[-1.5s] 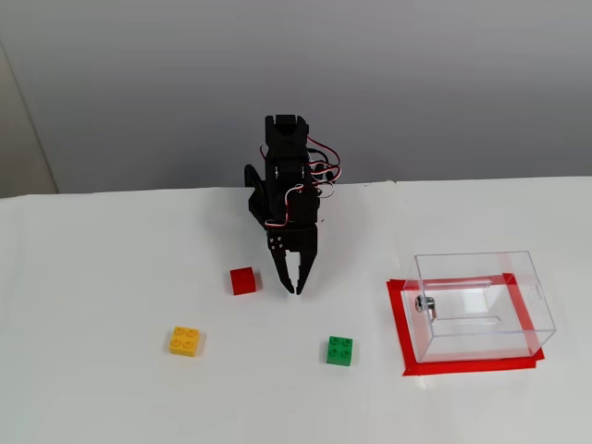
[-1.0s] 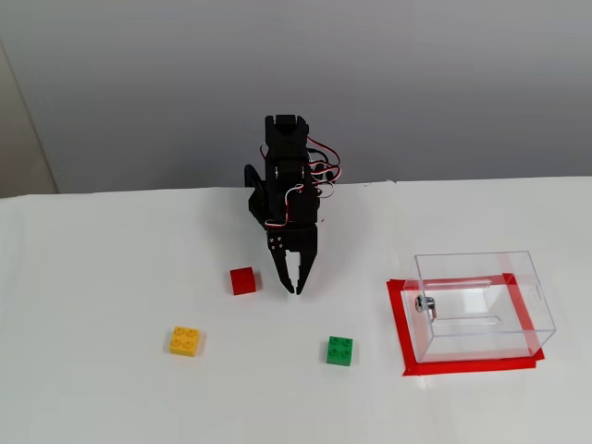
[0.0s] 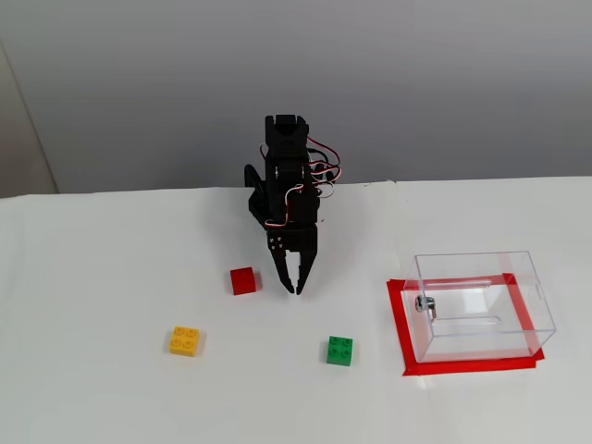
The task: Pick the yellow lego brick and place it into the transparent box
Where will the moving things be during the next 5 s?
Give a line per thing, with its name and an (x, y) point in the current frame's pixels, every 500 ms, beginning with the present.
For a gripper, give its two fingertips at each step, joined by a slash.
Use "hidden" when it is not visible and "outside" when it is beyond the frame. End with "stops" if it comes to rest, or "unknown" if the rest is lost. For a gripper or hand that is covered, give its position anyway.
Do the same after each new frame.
black robot gripper: (292, 293)/(299, 294) (292, 293)/(299, 294) (292, 293)/(299, 294) (292, 293)/(299, 294) (292, 293)/(299, 294) (274, 281)/(280, 282) (251, 265)/(257, 268) (226, 253)/(230, 257) (187, 266)/(191, 270) (171, 288)/(177, 293) (167, 294)/(182, 308)

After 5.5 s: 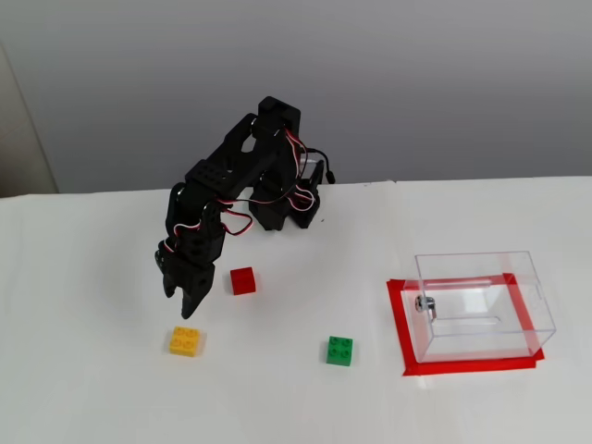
yellow lego brick: (184, 341) (184, 341) (184, 341) (184, 341) (184, 341) (184, 341) (184, 341) (184, 341) (184, 342) (192, 332) (200, 322)
black robot gripper: (169, 297)/(186, 318) (173, 300)/(184, 326) (178, 303)/(182, 333) (173, 310)/(175, 341) (169, 317)/(167, 349) (167, 324)/(162, 356) (176, 329)/(169, 363) (180, 332)/(173, 365) (183, 333)/(178, 358) (188, 323)/(187, 348) (192, 314)/(197, 338)

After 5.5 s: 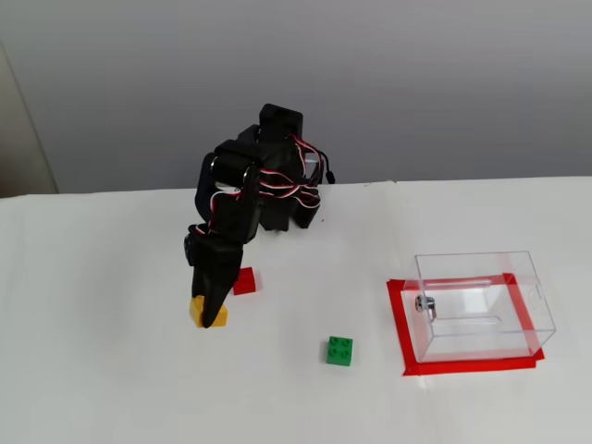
yellow lego brick: (208, 312) (304, 301) (402, 281) (463, 273) (483, 275) (484, 281) (474, 308) (504, 306) stops
black robot gripper: (197, 304)/(206, 327) (286, 304)/(314, 314) (387, 295)/(421, 286) (450, 290)/(479, 275) (471, 292)/(498, 274) (474, 292)/(502, 272) (465, 298)/(501, 273) (460, 302)/(500, 277) (436, 316)/(478, 293) (401, 299)/(422, 290) (364, 292)/(380, 287)

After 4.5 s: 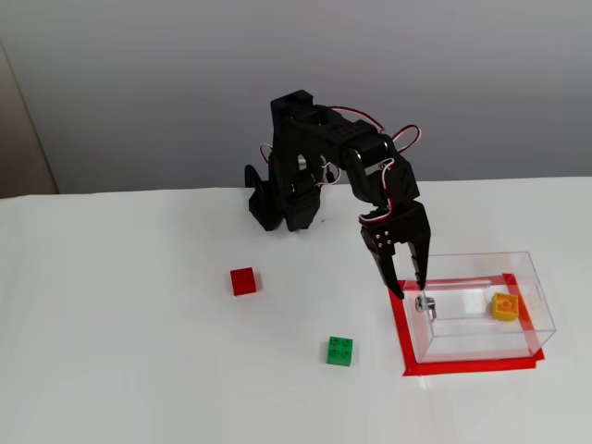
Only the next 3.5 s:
black robot gripper: (401, 299)/(422, 290) (364, 292)/(380, 287) (327, 286)/(338, 284) (298, 282)/(304, 283) (297, 288)/(303, 289) stops

